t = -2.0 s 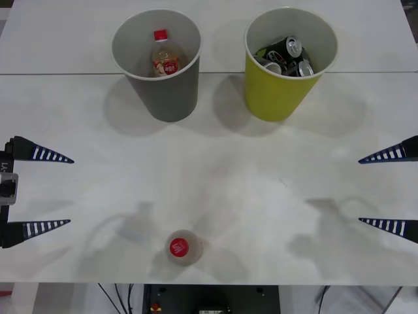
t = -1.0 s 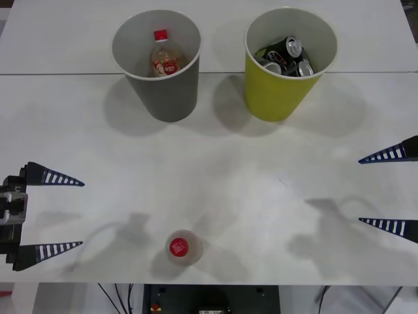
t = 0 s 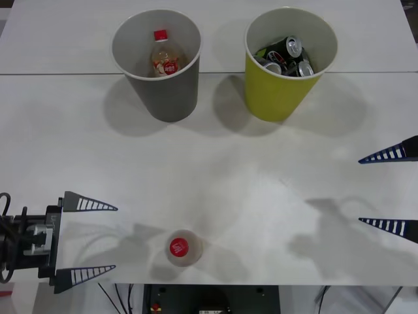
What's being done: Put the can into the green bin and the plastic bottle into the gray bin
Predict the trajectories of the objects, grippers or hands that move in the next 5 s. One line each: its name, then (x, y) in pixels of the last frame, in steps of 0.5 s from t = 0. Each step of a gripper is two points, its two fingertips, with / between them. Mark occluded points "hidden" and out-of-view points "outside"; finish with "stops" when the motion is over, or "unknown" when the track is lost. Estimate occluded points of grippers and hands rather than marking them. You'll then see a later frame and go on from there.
clear plastic bottle with red cap: (184, 247) (184, 247) (184, 247) (184, 247) (184, 247) (184, 247) (183, 240) (183, 232) (178, 222) (128, 204) (73, 188)
robot's left gripper: (113, 266)/(115, 213) (130, 277)/(131, 223) (156, 271)/(154, 219) (177, 270)/(174, 218) (194, 267)/(189, 216) (206, 267)/(202, 216) (211, 256)/(208, 229) (209, 245)/(208, 233) (192, 230)/(191, 219) (139, 205)/(138, 196) (88, 190)/(87, 182)

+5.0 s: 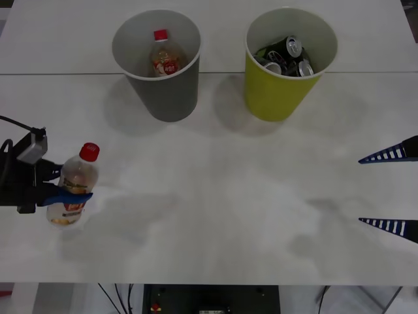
clear plastic bottle with red cap: (73, 188) (39, 162) (34, 117) (59, 79) (94, 50) (130, 22) (145, 17) (168, 48) (172, 55) stops
robot's left gripper: (88, 190)/(87, 182) (51, 167)/(48, 159) (51, 122)/(47, 114) (76, 56)/(71, 49) (117, 15)/(111, 8) (151, 12)/(144, 5) (164, 9)/(156, 2) (175, 20)/outside (126, 40)/(102, 13) (77, 83)/(62, 46) (51, 134)/(42, 88)

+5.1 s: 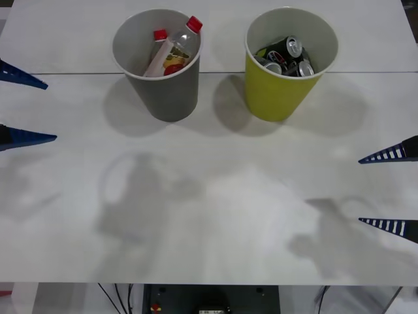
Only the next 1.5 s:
robot's left gripper: (50, 139)/(41, 93) (48, 177)/(44, 127) (54, 204)/(56, 153) (52, 219)/(58, 167)

